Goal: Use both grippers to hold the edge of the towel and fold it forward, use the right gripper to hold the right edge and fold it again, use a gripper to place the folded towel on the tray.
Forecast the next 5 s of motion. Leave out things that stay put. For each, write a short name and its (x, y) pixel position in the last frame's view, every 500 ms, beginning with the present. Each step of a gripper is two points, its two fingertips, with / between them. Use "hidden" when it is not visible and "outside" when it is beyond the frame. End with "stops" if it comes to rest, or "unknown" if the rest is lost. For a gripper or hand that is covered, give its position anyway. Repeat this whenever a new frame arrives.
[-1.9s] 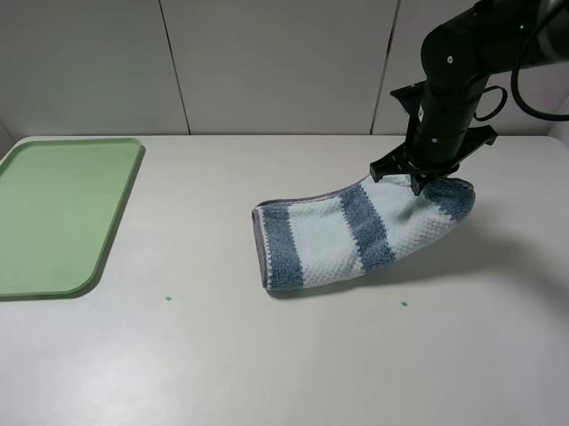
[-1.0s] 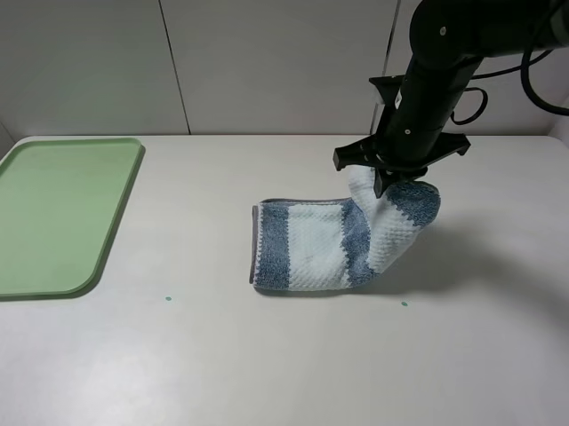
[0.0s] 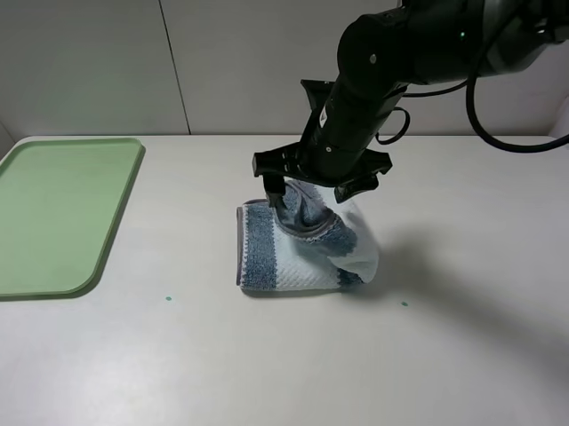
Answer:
right gripper: (276, 206)/(339, 201) (321, 197)/(387, 183) (358, 194)/(426, 172) (349, 218)/(417, 201) (315, 219)/(384, 202) (290, 217)/(360, 199) (340, 203)/(423, 178) (393, 205)/(487, 178) (477, 240)/(567, 209) outside outside

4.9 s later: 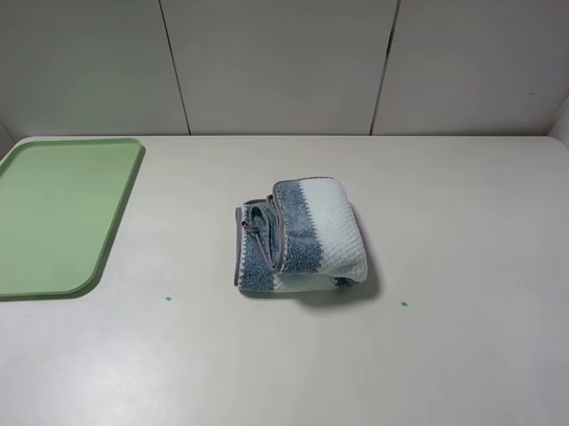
left gripper: outside outside outside outside outside outside (59, 173)/(7, 200) (170, 156)/(101, 179) (264, 190)/(193, 208) (288, 219)/(217, 232) (282, 232)/(211, 241)

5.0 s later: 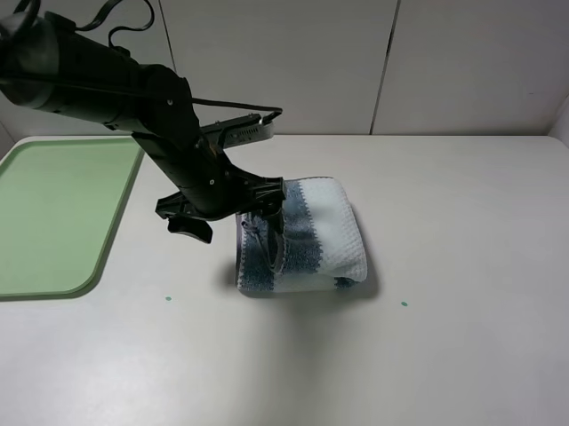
blue and white striped towel: (302, 237) (303, 238) (303, 239) (303, 239) (301, 239) (298, 239) (279, 244) (237, 237) (184, 223) (138, 216) (92, 209)
left gripper: (281, 232)/(210, 241) (288, 236)/(221, 247) (295, 240)/(232, 253) (295, 242)/(243, 257) (286, 243)/(253, 254) (274, 247)/(264, 251) (254, 246)/(244, 250) (216, 232)/(206, 234) (168, 212)/(158, 215) (124, 204)/(114, 207) (79, 195)/(69, 199)

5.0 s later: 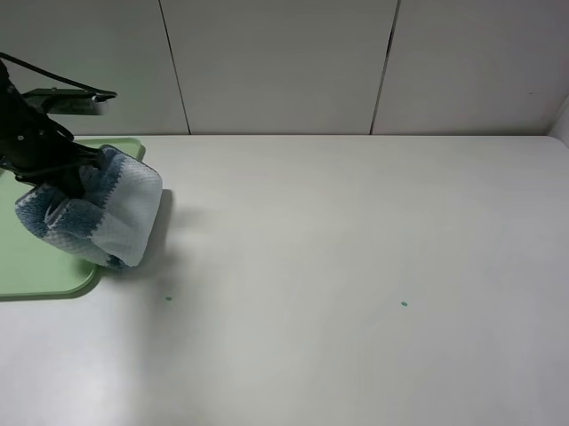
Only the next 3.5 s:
blue and white striped towel: (92, 209) (74, 207) (56, 205) (48, 206) (46, 210) (44, 213) stops
left gripper: (79, 195)/(69, 199) (58, 198)/(48, 201) (36, 200)/(26, 204) outside outside outside outside outside

